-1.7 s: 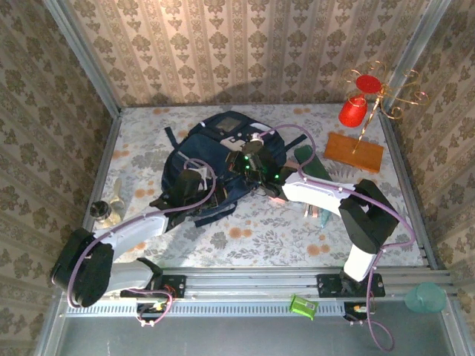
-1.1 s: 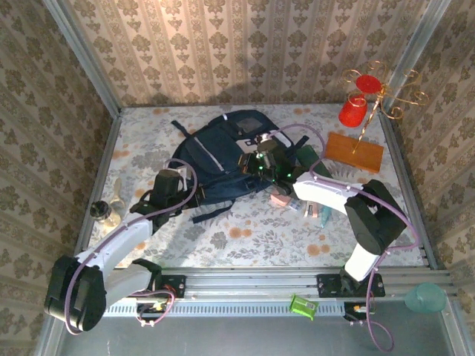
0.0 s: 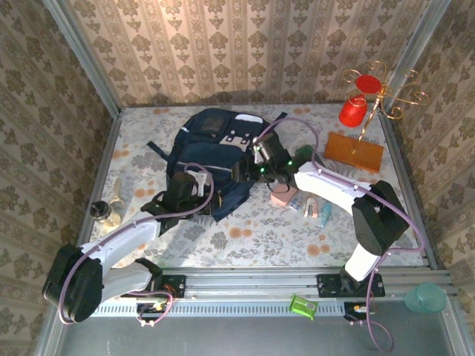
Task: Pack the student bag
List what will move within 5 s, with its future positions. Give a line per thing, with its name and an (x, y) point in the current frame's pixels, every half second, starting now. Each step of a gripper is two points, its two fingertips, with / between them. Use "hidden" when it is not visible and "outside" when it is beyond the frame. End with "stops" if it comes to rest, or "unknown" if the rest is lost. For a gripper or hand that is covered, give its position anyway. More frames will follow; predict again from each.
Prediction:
navy blue backpack: (220, 159) (220, 159) (222, 159) (226, 159) (228, 159) (229, 159) (230, 158) (230, 155) (226, 152) (223, 153) (222, 154)
robot's left gripper: (220, 199)/(220, 199) (219, 199)/(219, 199) (212, 199)/(212, 199) (209, 196)/(209, 196) (216, 197)/(216, 197) (217, 198)/(217, 198) (210, 194)/(210, 194) (201, 189)/(201, 189) (196, 184)/(196, 184) (203, 189)/(203, 189) (203, 190)/(203, 190)
robot's right gripper: (236, 174)/(253, 175) (228, 183)/(237, 185) (237, 182)/(237, 182) (260, 171)/(260, 171) (259, 182)/(276, 183) (248, 188)/(259, 191) (266, 184)/(267, 184) (274, 175)/(275, 175) (271, 164)/(273, 165) (260, 182)/(279, 184) (248, 195)/(261, 199)

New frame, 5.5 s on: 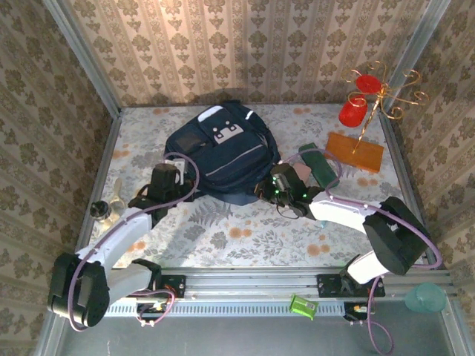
pink pencil case: (294, 185) (294, 185) (294, 185) (294, 185) (294, 185) (294, 185) (293, 184) (284, 182) (283, 182) (276, 180) (238, 172)
robot's left gripper: (190, 183)/(190, 183) (181, 173)/(181, 173) (181, 163)/(201, 164) (226, 162)/(241, 177) (233, 164)/(233, 164) (213, 145)/(213, 145) (213, 146)/(214, 146) (213, 146)/(213, 146) (213, 146)/(213, 146) (212, 143)/(212, 143) (214, 138)/(214, 138)
robot's right gripper: (259, 189)/(260, 190) (259, 188)/(260, 188) (257, 192)/(258, 193) (255, 194)/(256, 195) (253, 197)/(258, 198) (285, 178)/(309, 182) (282, 175)/(305, 178) (268, 176)/(290, 175) (273, 183)/(296, 182) (278, 183)/(295, 183) (228, 174)/(243, 175)

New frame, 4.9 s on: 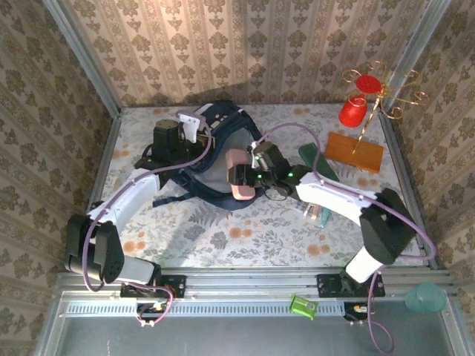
pink pencil case: (240, 174) (230, 164) (219, 153) stops
dark green pencil case: (318, 166) (318, 166) (318, 166) (318, 166) (316, 166) (314, 163) (313, 159) (312, 158) (278, 155) (241, 152) (229, 154)
robot's left gripper: (214, 138)/(214, 138) (212, 133)/(212, 133) (205, 130)/(205, 130) (206, 132)/(206, 132) (206, 132)/(206, 132) (209, 133)/(209, 133) (211, 134)/(211, 134) stops
robot's right gripper: (232, 175)/(248, 176) (214, 145)/(229, 154) (262, 157)/(287, 160) (307, 170)/(332, 170) (307, 167)/(324, 164) (278, 142)/(287, 142) (301, 151)/(327, 154) (303, 165)/(323, 166) (295, 159)/(311, 159) (233, 159)/(246, 165) (225, 150)/(244, 160)

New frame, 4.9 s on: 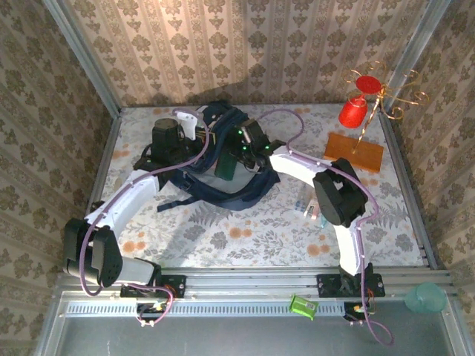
robot's left gripper: (214, 134)/(214, 134) (216, 137)/(217, 137) (228, 152)/(228, 152) (241, 157)/(253, 160) (166, 176)/(185, 167) (176, 179)/(192, 169) (175, 186)/(190, 176) (181, 178)/(188, 173) (186, 172)/(186, 172) (190, 174)/(190, 174) (191, 174)/(191, 174)
robot's right gripper: (222, 147)/(240, 158) (249, 165)/(270, 169) (270, 165)/(275, 166) (280, 142)/(287, 144) (241, 180)/(256, 177) (222, 197)/(237, 192) (222, 197)/(237, 192) (221, 195)/(235, 191) (211, 203)/(225, 200) (205, 196)/(218, 196) (208, 193)/(218, 193)

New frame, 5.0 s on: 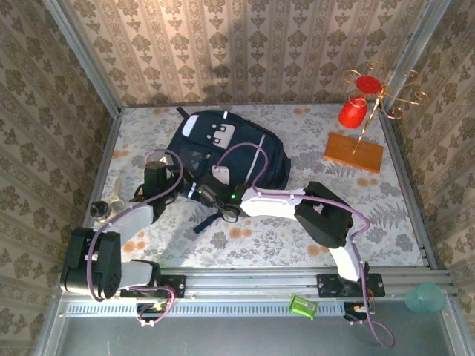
navy blue backpack: (226, 159) (226, 159) (226, 160) (223, 161) (220, 162) (217, 162) (216, 162) (215, 163) (215, 166) stops
robot's left gripper: (191, 174)/(191, 174) (191, 174)/(191, 174) (190, 176)/(190, 176) (184, 177)/(184, 177) (177, 179)/(179, 178) (203, 169)/(218, 177) (233, 178)/(240, 195) (238, 183)/(238, 184) (228, 188)/(228, 190) (218, 179)/(227, 199) (244, 173)/(251, 196)
robot's right gripper: (208, 193)/(218, 193) (210, 193)/(218, 194) (219, 196)/(220, 197) (239, 202)/(240, 202) (255, 195)/(256, 195) (252, 193)/(253, 193) (250, 194)/(252, 194) (259, 189)/(260, 189) (270, 182)/(271, 182) (277, 182)/(278, 182) (268, 182)/(275, 181)

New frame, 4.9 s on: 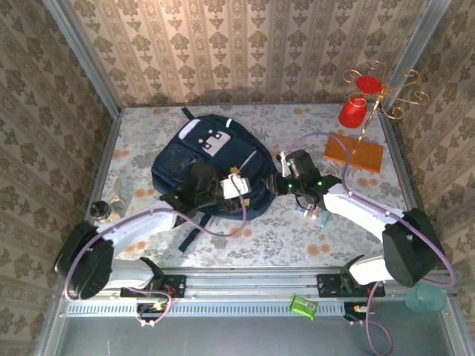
navy blue backpack: (215, 168) (214, 168) (216, 166) (219, 166) (220, 169) (220, 171) (218, 174) (217, 177) (219, 177) (221, 177) (224, 177)
robot's left gripper: (240, 174)/(247, 198) (241, 177)/(248, 197) (242, 181)/(247, 194) (235, 184)/(235, 185) (223, 188)/(223, 189) (217, 178)/(225, 197) (254, 173)/(260, 190) (238, 185)/(238, 186) (228, 189)/(229, 190) stops
robot's right gripper: (270, 182)/(276, 181) (263, 185)/(268, 185) (268, 183)/(269, 183) (274, 180)/(275, 180) (277, 171)/(277, 171) (277, 164)/(278, 164) (272, 169)/(273, 169) (267, 174)/(268, 174) (263, 164)/(263, 164) (262, 161)/(263, 161) (272, 166)/(272, 166)

